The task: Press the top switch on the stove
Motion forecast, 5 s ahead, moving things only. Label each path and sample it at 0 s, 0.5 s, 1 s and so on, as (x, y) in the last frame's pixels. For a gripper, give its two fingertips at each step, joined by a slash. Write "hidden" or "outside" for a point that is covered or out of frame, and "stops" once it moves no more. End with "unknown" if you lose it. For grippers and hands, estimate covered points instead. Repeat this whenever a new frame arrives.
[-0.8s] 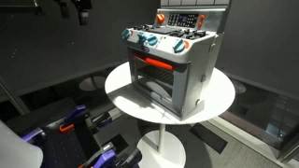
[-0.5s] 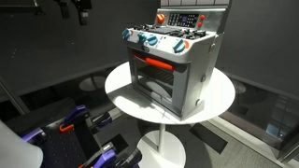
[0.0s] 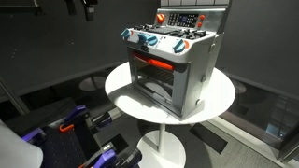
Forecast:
black robot gripper: (73, 14)/(90, 21) outside outside outside outside (181, 2)/(197, 0) (186, 3)/(202, 1) (193, 6)/(209, 4) (196, 11)/(213, 10) (199, 15)/(215, 14) (200, 16)/(216, 16)

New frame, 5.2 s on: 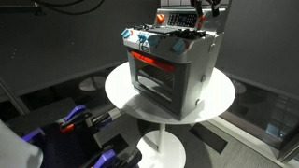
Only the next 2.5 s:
black robot gripper: (200, 17)/(216, 16) (198, 17)/(215, 17) (197, 18)/(214, 17) (193, 19)/(210, 18) (181, 18)/(199, 17) (172, 17)/(190, 17)

